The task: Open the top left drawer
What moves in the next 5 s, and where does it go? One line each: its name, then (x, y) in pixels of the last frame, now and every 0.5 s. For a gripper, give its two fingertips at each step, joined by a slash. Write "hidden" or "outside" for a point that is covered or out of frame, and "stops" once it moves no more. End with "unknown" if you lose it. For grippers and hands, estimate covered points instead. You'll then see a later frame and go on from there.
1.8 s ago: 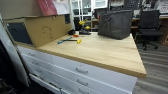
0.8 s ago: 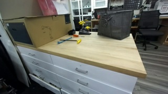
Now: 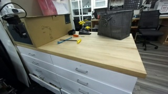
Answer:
gripper: (26, 38)/(23, 38) (31, 38)/(26, 38) (28, 41)/(22, 41) (26, 46)/(20, 46) (24, 50)/(21, 50) (23, 53)/(22, 53) (25, 56)/(25, 55) (25, 56)/(26, 54) (26, 56)/(27, 54) (28, 56)/(30, 54) (26, 57)/(28, 55)

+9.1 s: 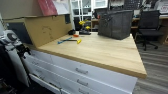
gripper: (26, 58)/(30, 55) (26, 58)/(30, 55) (26, 58)/(31, 53) (25, 59)/(31, 54) (26, 59)/(31, 54) (25, 59)/(30, 54) (25, 59)/(30, 54) (25, 60)/(30, 55) (25, 60)/(30, 55) (25, 60)/(30, 55) (24, 61)/(28, 56)

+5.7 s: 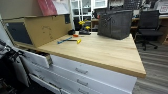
white drawer with metal handle: (33, 57) (30, 58) (28, 59) stops
gripper: (19, 63)/(25, 57) (13, 65)/(19, 60) (7, 66)/(13, 60) (4, 59)/(8, 52) (7, 56)/(10, 49) (13, 48)/(15, 43) (13, 43)/(14, 37) (2, 44)/(5, 39) outside outside outside/(1, 46)

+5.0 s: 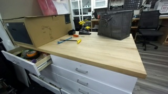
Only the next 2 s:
gripper: outside/(1, 46) outside/(3, 47) (1, 51)/(14, 48) (14, 50)/(26, 47) (24, 50)/(35, 48)

